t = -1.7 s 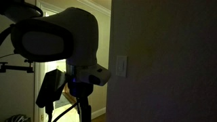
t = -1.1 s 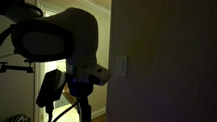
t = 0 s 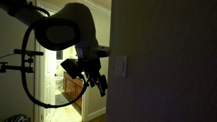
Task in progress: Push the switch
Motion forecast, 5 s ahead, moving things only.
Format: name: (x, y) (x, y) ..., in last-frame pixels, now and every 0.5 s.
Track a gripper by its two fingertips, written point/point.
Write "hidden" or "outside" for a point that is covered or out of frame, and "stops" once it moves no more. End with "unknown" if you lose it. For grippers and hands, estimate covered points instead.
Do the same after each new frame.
gripper: (103, 95)/(93, 87) (111, 81)/(100, 77) (116, 71)/(108, 68) (118, 66)/(116, 66) (118, 65)/(118, 65) (120, 63)/(119, 63) (121, 65)/(120, 64) (120, 65)/(120, 65) (115, 76)/(114, 76) (106, 91)/(105, 90) (105, 97)/(99, 93)

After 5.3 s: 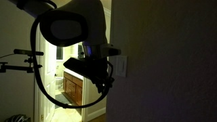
gripper: (104, 94)/(100, 92) (110, 78)/(109, 78) (113, 67)/(112, 66) (116, 63)/(115, 62) (119, 64)/(118, 63) (121, 63)/(120, 63) (121, 64)/(120, 63) (123, 67)/(122, 67) (123, 67)/(122, 67) (122, 66)/(121, 66) (120, 64)/(120, 63)

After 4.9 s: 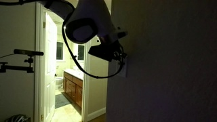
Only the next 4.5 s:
gripper: (121, 64)/(120, 64) (120, 63)/(119, 63) (122, 66)/(121, 65) (122, 66)/(121, 66) (121, 65)/(121, 64) (121, 64)/(121, 64) (122, 64)/(121, 64) (122, 69)/(121, 69) (121, 81)/(120, 80) (111, 100)/(105, 96)

